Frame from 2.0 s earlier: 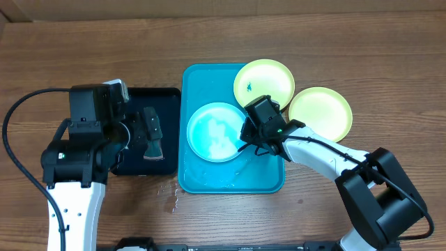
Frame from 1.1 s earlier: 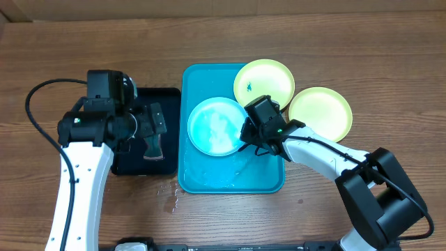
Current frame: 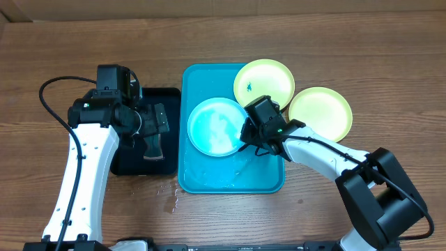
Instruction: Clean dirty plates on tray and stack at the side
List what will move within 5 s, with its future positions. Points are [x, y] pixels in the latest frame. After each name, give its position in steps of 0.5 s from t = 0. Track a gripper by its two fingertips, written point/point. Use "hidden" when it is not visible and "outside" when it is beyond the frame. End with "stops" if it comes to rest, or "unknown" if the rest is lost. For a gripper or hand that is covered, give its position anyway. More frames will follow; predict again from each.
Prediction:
light blue plate: [218, 127] [218, 127] [218, 127] [218, 127] [218, 127] [218, 128] [215, 126] [205, 118] [195, 110] [188, 107] [183, 107]
robot's right gripper: [250, 134]/[250, 134] [250, 133]/[250, 133] [249, 132]/[249, 132] [249, 133]/[249, 133] [249, 133]/[249, 133] [249, 133]/[249, 133] [250, 130]/[250, 130] [246, 114]/[246, 114] [237, 112]/[237, 112] [219, 118]/[219, 118] [219, 115]/[219, 115]

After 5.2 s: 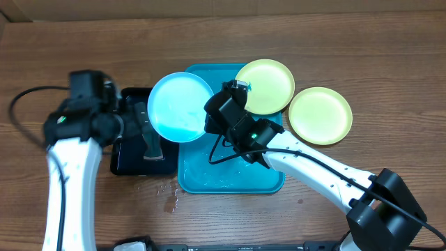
light blue plate: [181, 107] [169, 108] [153, 97] [139, 79] [138, 73] [144, 71] [148, 70] [148, 73] [155, 85] [198, 85] [289, 81]
robot's left gripper: [111, 134]/[145, 120] [96, 135]/[133, 119] stops
robot's right gripper: [216, 112]/[217, 112] [207, 109]/[207, 109] [197, 97]/[197, 97] [172, 78]/[172, 78] [172, 78]/[173, 78] [183, 77]/[183, 77] [183, 77]/[184, 77] [183, 77]/[184, 77] [191, 92]/[191, 92] [225, 87]/[225, 87] [339, 91]/[339, 91]

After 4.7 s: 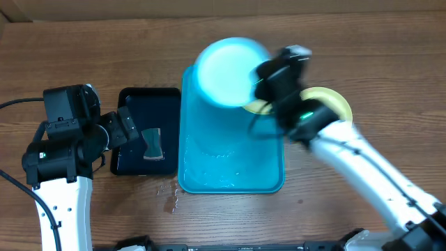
light blue plate: [232, 73] [328, 87] [324, 109] [321, 115] stops
yellow plate with blue stain: [264, 86] [264, 86] [264, 86] [264, 86] [264, 86] [264, 86] [264, 86] [264, 86] [263, 87] [256, 92] [236, 111]
robot's right gripper: [276, 77]/[276, 77] [358, 108]/[358, 108] [355, 131]/[355, 131] [342, 119]/[357, 139] [323, 102]/[341, 114] [298, 70]/[318, 76] [287, 76]/[302, 78] [291, 86]/[299, 88] [293, 91]/[297, 91] [286, 92]/[286, 92] [267, 116]/[267, 116]

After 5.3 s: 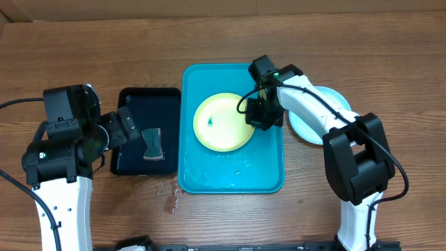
robot's left gripper: [93, 137]/[131, 120] [93, 137]/[131, 120] [93, 137]/[131, 120] [93, 137]/[131, 120] [93, 137]/[131, 120] [93, 137]/[131, 120] [93, 137]/[131, 120] [93, 137]/[131, 120] [93, 137]/[131, 120] [93, 137]/[131, 120] [91, 127]/[128, 110]
robot's right gripper: [255, 127]/[255, 127] [253, 127]/[262, 129] [251, 125]/[272, 128] [247, 115]/[278, 120] [264, 115]/[265, 115] [252, 117]/[268, 118] [255, 121]/[263, 121] [255, 123]/[260, 123] stops

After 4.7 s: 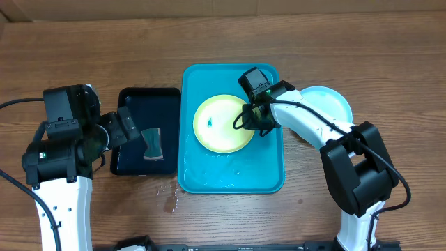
green sponge: [153, 144] [153, 144] [153, 144] [153, 144] [153, 144] [153, 144] [153, 144] [153, 144] [150, 131] [154, 127] [160, 132]
robot's left gripper: [93, 137]/[131, 120] [91, 123]/[128, 107] [119, 133]/[143, 121] [135, 136]/[148, 130] [143, 136]/[157, 132] [147, 142]/[158, 139] [151, 146]/[156, 145] [154, 147]/[154, 147] [150, 133]/[150, 133] [154, 126]/[154, 126] [163, 135]/[163, 135]

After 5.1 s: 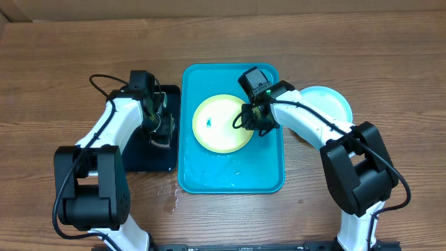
green sponge: [161, 133] [161, 133] [162, 132] [162, 132] [162, 132] [162, 132] [162, 132] [162, 132] [160, 128] [155, 120] [155, 121]
robot's left gripper: [161, 134]/[166, 134] [159, 133]/[167, 132] [161, 130]/[166, 129] [161, 131]/[166, 131] [161, 132]/[168, 131] [157, 132]/[164, 132] [158, 130]/[164, 130] [161, 132]/[164, 131] [160, 127]/[160, 127] [155, 119]/[155, 119] [155, 120]/[155, 120]

